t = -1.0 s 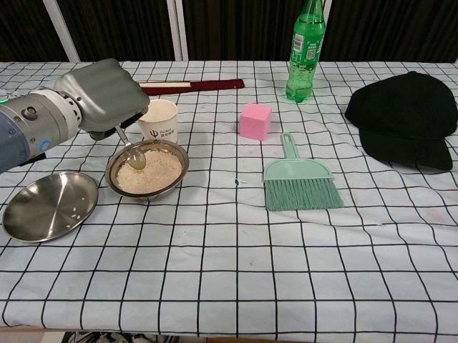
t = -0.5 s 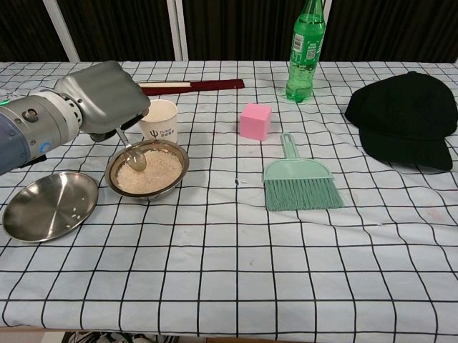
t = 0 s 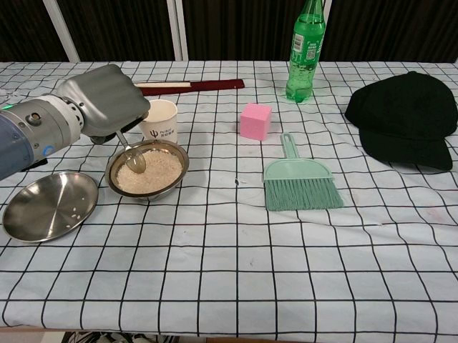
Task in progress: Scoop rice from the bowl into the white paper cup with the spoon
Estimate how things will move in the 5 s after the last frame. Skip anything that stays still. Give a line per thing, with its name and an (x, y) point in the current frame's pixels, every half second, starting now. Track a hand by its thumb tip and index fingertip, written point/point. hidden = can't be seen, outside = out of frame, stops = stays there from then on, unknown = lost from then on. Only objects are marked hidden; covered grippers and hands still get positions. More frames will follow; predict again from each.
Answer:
clear plastic spoon: (128, 149) (130, 152) (140, 161) (144, 166) (140, 162) (132, 157) (121, 148) (119, 138) (135, 109) (142, 88) (134, 89)
five-fingered robot hand: (113, 134)/(127, 128) (116, 138)/(130, 132) (127, 152)/(140, 147) (132, 158)/(142, 152) (124, 155)/(134, 149) (111, 149)/(122, 142) (100, 141)/(109, 134) (99, 131)/(108, 124) (114, 102)/(123, 96) (122, 82)/(130, 76) (114, 81)/(122, 75)

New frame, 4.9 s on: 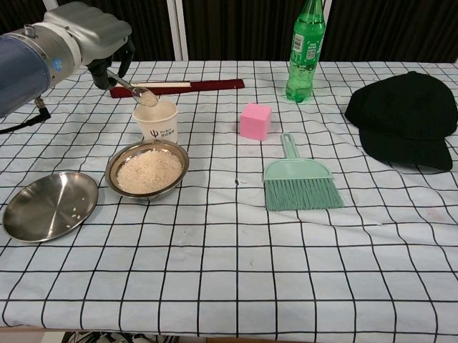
clear plastic spoon: (133, 89) (137, 89) (139, 86) (137, 87) (135, 87) (131, 86) (102, 108) (59, 159) (49, 199) (57, 202) (57, 202)
five-fingered robot hand: (113, 81)/(121, 76) (118, 78)/(127, 73) (125, 71)/(137, 65) (129, 73)/(142, 68) (127, 72)/(140, 68) (119, 70)/(132, 66) (85, 93)/(98, 88) (41, 147)/(53, 142) (25, 186)/(34, 179) (13, 191)/(40, 160) outside

